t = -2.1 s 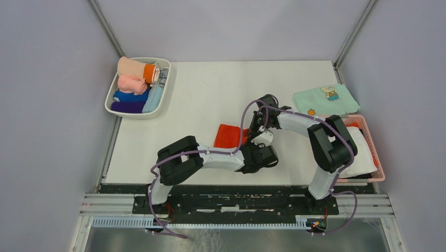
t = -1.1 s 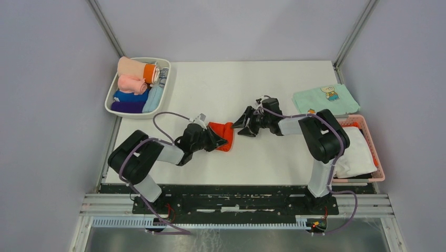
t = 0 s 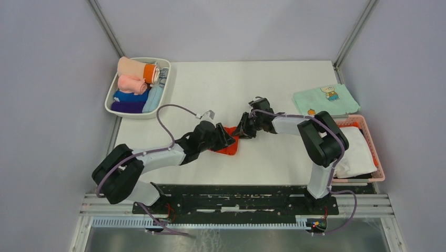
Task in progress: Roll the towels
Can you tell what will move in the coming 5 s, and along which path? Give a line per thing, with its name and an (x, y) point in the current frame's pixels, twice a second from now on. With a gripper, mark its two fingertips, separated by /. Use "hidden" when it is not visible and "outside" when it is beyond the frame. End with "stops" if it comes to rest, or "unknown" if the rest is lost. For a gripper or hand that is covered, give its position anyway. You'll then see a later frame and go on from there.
robot's left gripper: (229, 143)/(235, 141) (237, 144)/(246, 147) (234, 146)/(241, 149) (230, 144)/(231, 144) (226, 140)/(227, 140) (228, 142)/(228, 141) (223, 143)/(229, 141) (232, 140)/(242, 141) (234, 144)/(238, 145) (225, 142)/(227, 142) (223, 142)/(227, 141)
robot's right gripper: (233, 136)/(235, 137) (236, 137)/(238, 138) (235, 137)/(238, 139) (232, 133)/(238, 137) (229, 124)/(235, 130) (226, 131)/(230, 136) (229, 134)/(233, 136) (234, 136)/(238, 138) (233, 135)/(240, 138) (229, 129)/(236, 134) (229, 132)/(232, 135)

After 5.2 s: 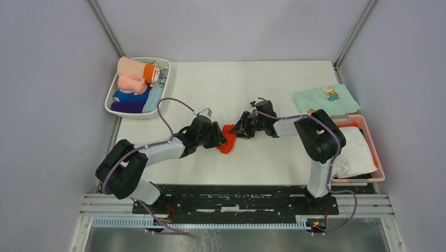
red towel: (227, 139) (228, 141) (229, 142) (229, 143) (228, 143) (228, 144) (230, 144) (227, 143) (202, 134) (152, 109) (128, 99)
robot's left gripper: (220, 142)/(227, 140) (222, 139)/(234, 139) (219, 138)/(232, 138) (222, 142)/(234, 141) (220, 142)/(232, 141) (219, 144)/(231, 142) (225, 144)/(234, 143) (227, 145)/(230, 144) (200, 135)/(202, 133) (146, 107)/(146, 104) (125, 100)/(126, 97)
robot's right gripper: (230, 133)/(233, 135) (231, 135)/(235, 137) (231, 135)/(235, 137) (230, 136)/(234, 138) (229, 137)/(233, 138) (229, 137)/(234, 138) (231, 137)/(236, 138) (228, 136)/(237, 138) (244, 123)/(259, 125) (253, 131)/(269, 131) (257, 132)/(274, 132)

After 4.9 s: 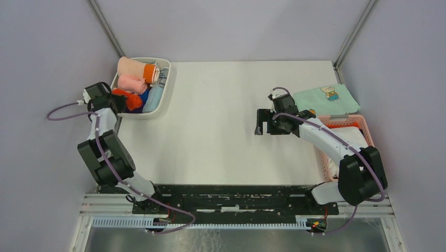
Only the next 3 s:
robot's left gripper: (127, 101)/(128, 98) (129, 102)/(129, 99) (130, 98)/(130, 94) (131, 98)/(132, 89) (124, 102)/(129, 85) (116, 103)/(129, 88) (121, 109)/(142, 100)
robot's right gripper: (256, 132)/(273, 132) (258, 132)/(275, 132) (258, 132)/(275, 132) (258, 132)/(275, 132) (260, 131)/(277, 130) (279, 117)/(300, 118) (316, 116)/(341, 122)

